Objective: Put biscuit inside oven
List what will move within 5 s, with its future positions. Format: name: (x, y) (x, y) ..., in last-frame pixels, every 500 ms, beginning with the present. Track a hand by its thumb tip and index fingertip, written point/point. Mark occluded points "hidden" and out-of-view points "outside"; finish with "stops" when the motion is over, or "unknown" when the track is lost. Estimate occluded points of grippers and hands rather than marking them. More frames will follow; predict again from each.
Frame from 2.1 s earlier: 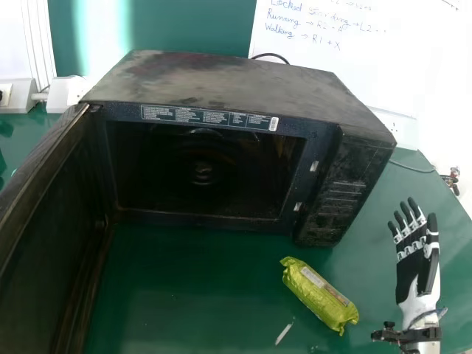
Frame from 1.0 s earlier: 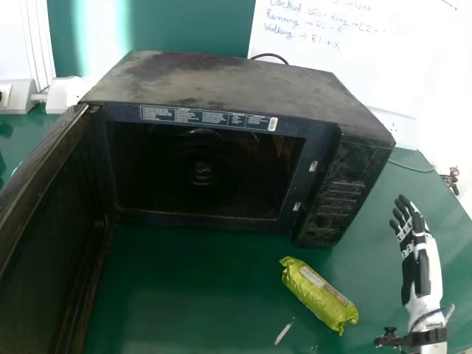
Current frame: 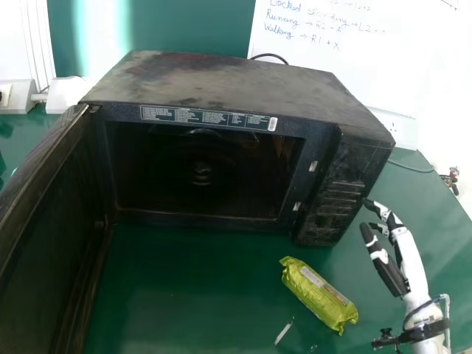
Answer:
right robot hand: (364, 224)/(364, 201) (346, 238)/(354, 214) (333, 256)/(343, 228) (327, 268)/(337, 240) (321, 280)/(332, 251) (321, 286)/(334, 256) (317, 292)/(333, 261) (314, 295)/(331, 264) (312, 297)/(329, 266) (309, 299)/(327, 268) (307, 301)/(326, 269)

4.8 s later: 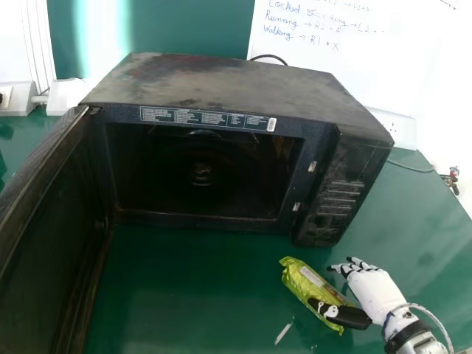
green biscuit packet: (319, 294) (317, 296) (318, 294) (318, 294) (318, 294) (318, 294) (317, 294) (316, 292) (315, 293) (310, 288) (306, 282)
right robot hand: (309, 300)/(327, 268) (305, 302)/(323, 271) (301, 309)/(319, 277) (303, 311)/(321, 278) (306, 313)/(323, 280) (303, 313)/(322, 281) (302, 308)/(321, 279) (302, 296)/(325, 278) (300, 296)/(326, 280) (298, 288)/(324, 276) (296, 279)/(322, 271)

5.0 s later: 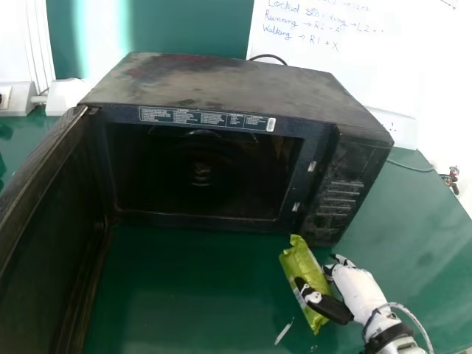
green biscuit packet: (306, 282) (290, 270) (269, 259) (253, 249) (240, 235) (228, 217) (216, 200) (210, 184) (210, 173) (211, 167) (212, 160)
right robot hand: (296, 279)/(322, 271) (280, 264)/(306, 260) (260, 251)/(287, 249) (244, 241)/(272, 239) (232, 226)/(259, 224) (219, 208)/(246, 208) (206, 189)/(233, 191) (199, 174)/(226, 176) (198, 161)/(225, 163) (198, 155)/(224, 156) (199, 148)/(224, 148)

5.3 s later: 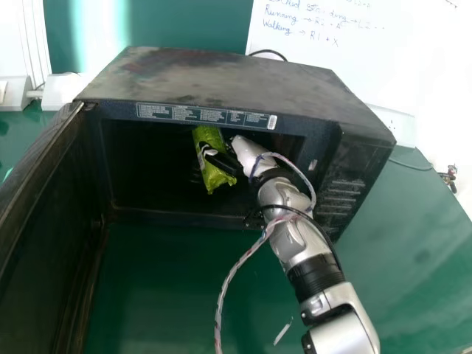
green biscuit packet: (213, 156) (210, 155) (207, 153) (204, 150) (201, 148) (192, 160) (178, 173) (172, 176) stops
right robot hand: (201, 142)/(225, 142) (198, 142)/(221, 141) (194, 140)/(218, 138) (191, 137)/(215, 135) (188, 134)/(212, 132) (185, 135)/(208, 128) (182, 147)/(204, 136) (181, 155)/(202, 142) (180, 160)/(201, 144) (186, 172)/(206, 153) (191, 185)/(212, 167)

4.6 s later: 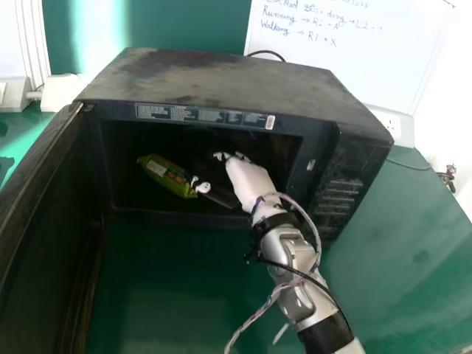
right robot hand: (187, 174)/(208, 155) (192, 188)/(213, 170) (195, 195)/(214, 173) (200, 205)/(220, 179) (208, 215)/(228, 186) (224, 222)/(244, 193) (246, 232)/(259, 205) (295, 229)/(294, 210) (348, 224)/(329, 212) (396, 222)/(354, 211) (438, 233)/(393, 216)

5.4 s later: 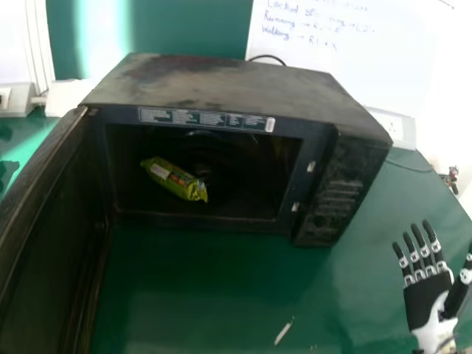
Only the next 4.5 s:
black microwave oven door: (46, 251) (56, 254) (65, 258) (89, 259) (121, 258) (153, 257) (178, 244) (201, 230) (210, 217) (216, 206)
right robot hand: (471, 242)/(425, 221) (471, 246)/(425, 225) (471, 251)/(426, 230) (471, 253)/(426, 232) (471, 254)/(425, 233) (471, 254)/(424, 233) (470, 255)/(423, 234) stops
left robot hand: outside outside (16, 313)/(20, 204) (34, 318)/(36, 209) (64, 325)/(64, 216) (94, 333)/(91, 223) (116, 350)/(131, 252) (144, 342)/(162, 235) (162, 333)/(181, 235) (178, 325)/(196, 241)

